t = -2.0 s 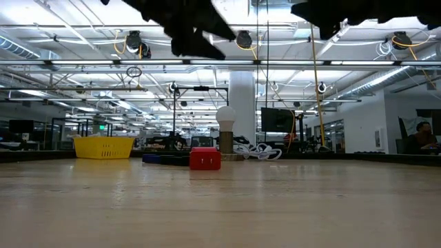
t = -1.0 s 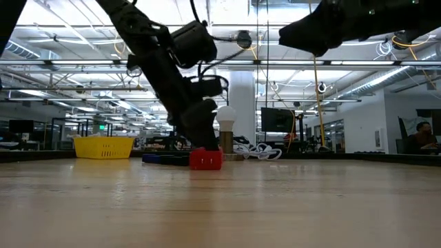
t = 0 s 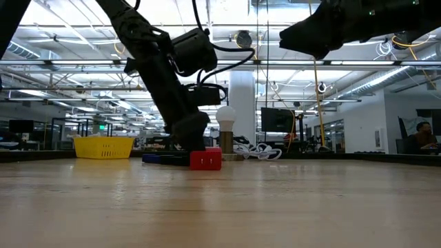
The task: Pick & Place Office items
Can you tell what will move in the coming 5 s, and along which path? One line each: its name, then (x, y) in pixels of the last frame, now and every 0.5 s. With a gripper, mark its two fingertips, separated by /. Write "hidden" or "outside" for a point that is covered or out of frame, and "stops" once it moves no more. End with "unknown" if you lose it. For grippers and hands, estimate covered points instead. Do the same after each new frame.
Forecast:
red adapter with white label: (207, 156) (218, 78) (231, 15) (229, 8) (228, 14) (227, 20) (238, 15) hidden hidden hidden hidden
robot's left gripper: (202, 159)/(207, 161) (212, 97)/(217, 93) (228, 14)/outside (227, 22)/outside (220, 26)/outside (220, 32)/(222, 6) (229, 24)/outside (229, 7)/outside (226, 42)/(232, 20) (224, 48)/(230, 27) (223, 50)/(230, 29)
robot's right gripper: (280, 35)/(279, 43) outside/(289, 2) (276, 13)/(270, 19) (237, 10)/(229, 17) (237, 5)/(228, 12) (235, 10)/(230, 12) (240, 22)/(234, 23) outside outside outside outside

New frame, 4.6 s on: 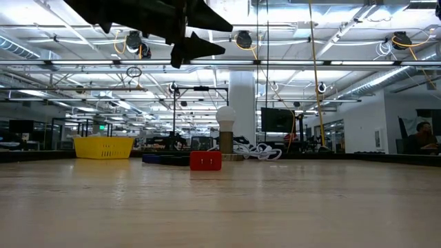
red two-prong power adapter: (205, 161) (205, 161) (205, 161) (205, 161) (205, 161) (205, 161) (205, 161) (188, 161) (149, 160) (117, 160) (110, 160)
robot's left gripper: (224, 48)/(230, 26) (223, 50)/(230, 29) (223, 51)/(230, 29) (223, 51)/(230, 29) (222, 53)/(230, 27) (222, 52)/(228, 23) (197, 132)/(217, 117) (215, 150)/(238, 135) (150, 129)/(172, 121) (106, 123)/(115, 130) (124, 148)/(101, 156)
robot's right gripper: outside outside outside outside outside/(397, 14) outside outside outside stops

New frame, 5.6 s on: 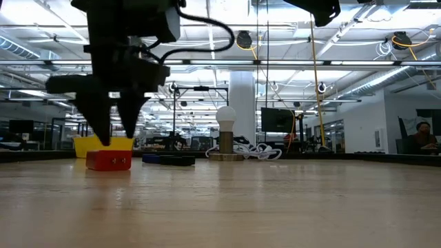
red two-prong power adapter: (109, 160) (121, 152) (122, 153) (131, 154) (212, 88) (236, 52) (242, 44) (246, 34) hidden hidden hidden
robot's left gripper: (128, 136)/(106, 143) (117, 161)/(92, 166) (123, 169)/(107, 175) (125, 171)/(119, 173) (203, 109)/(204, 105) (230, 71)/(234, 63) (242, 61)/(246, 51) (240, 60)/(247, 43) outside (157, 31)/(153, 8) (137, 46)/(133, 24)
robot's right gripper: outside outside outside outside/(285, 5) (267, 54)/(261, 70) (248, 44)/(246, 63) (246, 40)/(244, 55) (246, 43)/(244, 51) outside outside outside

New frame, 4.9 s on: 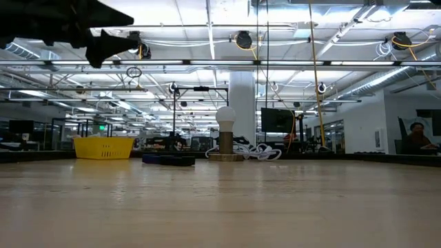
robot's left gripper: (139, 41)/(134, 18) (137, 52)/(134, 31) (137, 51)/(134, 32) (137, 51)/(134, 32) (137, 52)/(134, 31) (136, 58)/(137, 36) (135, 88)/(142, 69) (140, 131)/(150, 122) (159, 149)/(150, 157) (165, 158)/(158, 164) (165, 160)/(163, 163)
robot's right gripper: outside outside outside outside outside (303, 27)/(305, 38) (275, 46)/(275, 57) (268, 65)/(268, 76) stops

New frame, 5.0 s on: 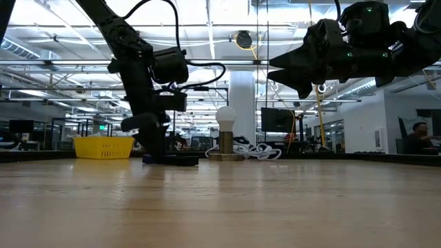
slim blue stapler: (159, 159) (161, 123) (140, 112) (118, 111) (103, 126) (103, 134) hidden hidden hidden hidden hidden
robot's left gripper: (165, 160)/(163, 163) (165, 125)/(167, 126) (156, 103)/(159, 102) (114, 106)/(122, 106) (103, 125)/(112, 127) (105, 135)/(114, 137) (103, 134)/(118, 138) (151, 103)/(161, 97) (180, 107)/(177, 101) (186, 152)/(183, 155) (188, 161)/(186, 166)

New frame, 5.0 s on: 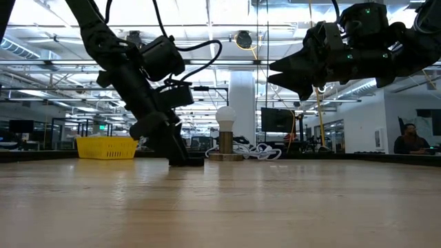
slim black stapler: (187, 162) (175, 141) (166, 76) (125, 103) (105, 129) (109, 134) hidden hidden hidden hidden hidden
robot's left gripper: (188, 161)/(186, 166) (189, 146)/(190, 148) (167, 78)/(171, 77) (126, 101)/(132, 101) (105, 128)/(113, 128) (108, 133)/(119, 133) (126, 110)/(133, 100) (120, 73)/(115, 59) (103, 52)/(90, 36) (110, 64)/(95, 46) (109, 64)/(93, 47)
robot's right gripper: (270, 67)/(268, 77) (270, 67)/(268, 78) (270, 68)/(269, 79) (271, 68)/(269, 79) (270, 66)/(268, 78) (270, 66)/(268, 78) (271, 69)/(269, 80) (272, 56)/(271, 67) (310, 40)/(305, 53) (327, 39)/(316, 51) (336, 36)/(326, 48)

